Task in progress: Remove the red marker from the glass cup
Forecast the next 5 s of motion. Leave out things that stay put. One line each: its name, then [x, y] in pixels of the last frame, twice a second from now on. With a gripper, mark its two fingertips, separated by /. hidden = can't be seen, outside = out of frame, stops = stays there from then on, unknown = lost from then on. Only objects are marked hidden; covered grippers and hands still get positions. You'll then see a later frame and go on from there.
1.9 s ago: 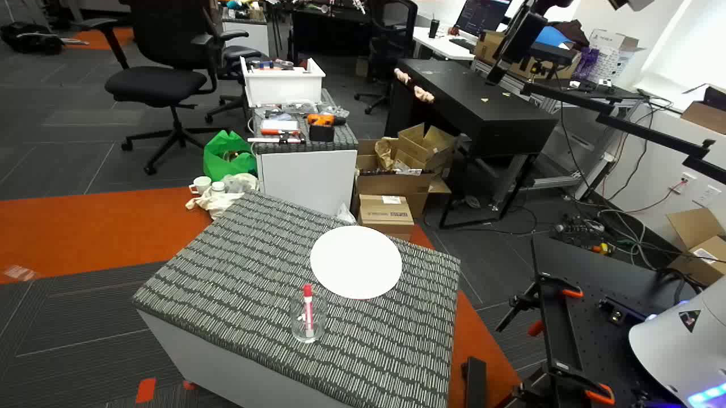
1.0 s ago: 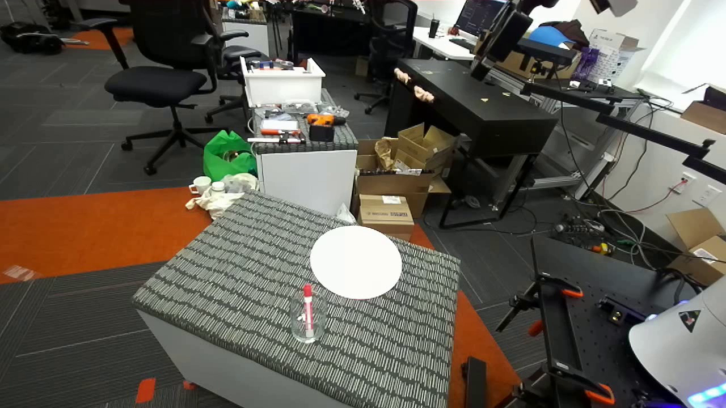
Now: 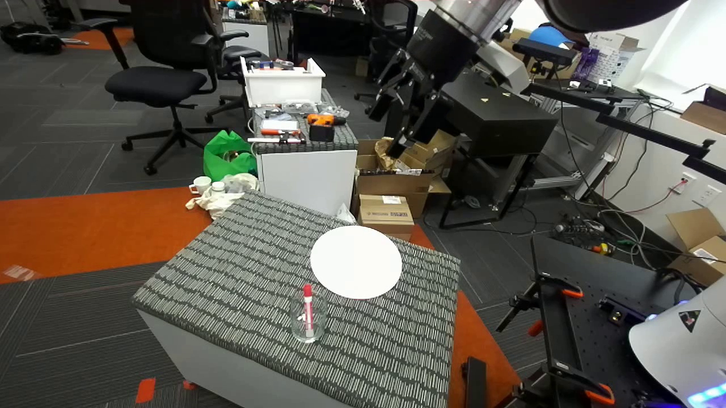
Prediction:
gripper: [372, 119]/[389, 153] [356, 167]/[388, 200] [372, 194]/[414, 215] [374, 195]/[418, 213] [370, 190]/[413, 208] [356, 209]/[402, 219] [332, 248]/[379, 253] [317, 271]/[362, 273] [309, 275]/[352, 277] [300, 281]/[341, 282] [291, 285]/[331, 286]

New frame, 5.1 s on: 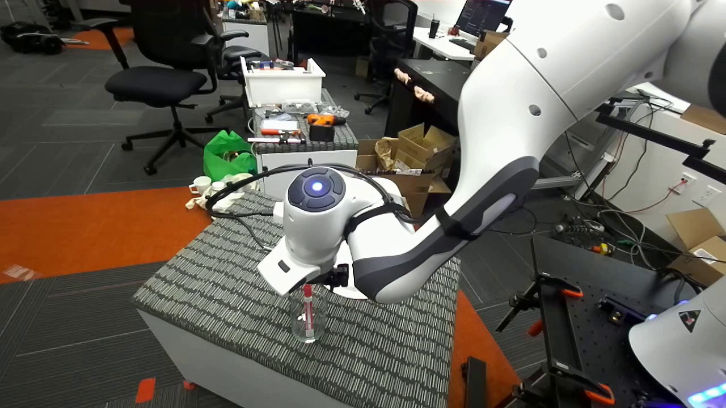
red marker: [309, 311] [309, 311] [309, 311] [309, 311] [308, 310] [305, 307] [302, 297] [301, 274] [312, 237] [323, 225] [330, 232]
gripper: [289, 286]/[329, 287] [290, 291]/[320, 292] [292, 291]/[319, 291] [297, 291]/[314, 292] [300, 291]/[311, 291] [302, 289]/[310, 289] [295, 279]/[303, 280] [296, 258]/[305, 259] [312, 214]/[320, 217] [339, 196]/[346, 201] [337, 214]/[343, 219]

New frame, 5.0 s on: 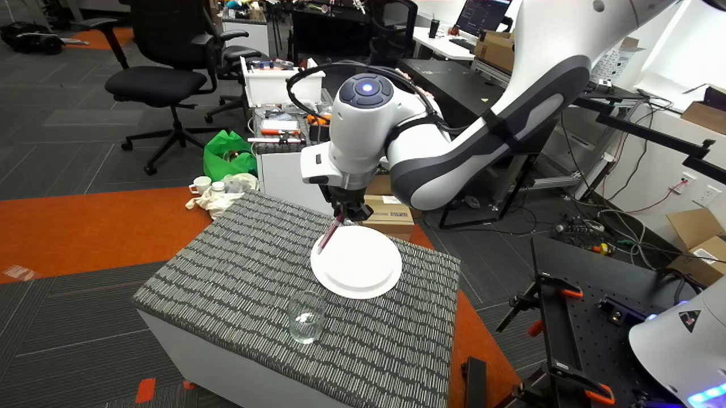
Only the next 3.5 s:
red marker: [330, 232] [310, 248] [295, 256] [302, 254] [303, 247] [282, 232] stops
gripper: [337, 214]/[343, 219] [320, 230]/[326, 234] [305, 236]/[311, 241] [299, 231]/[309, 241] [291, 224]/[313, 246] [290, 222]/[313, 247] [313, 209]/[339, 232] [323, 202]/[350, 224]

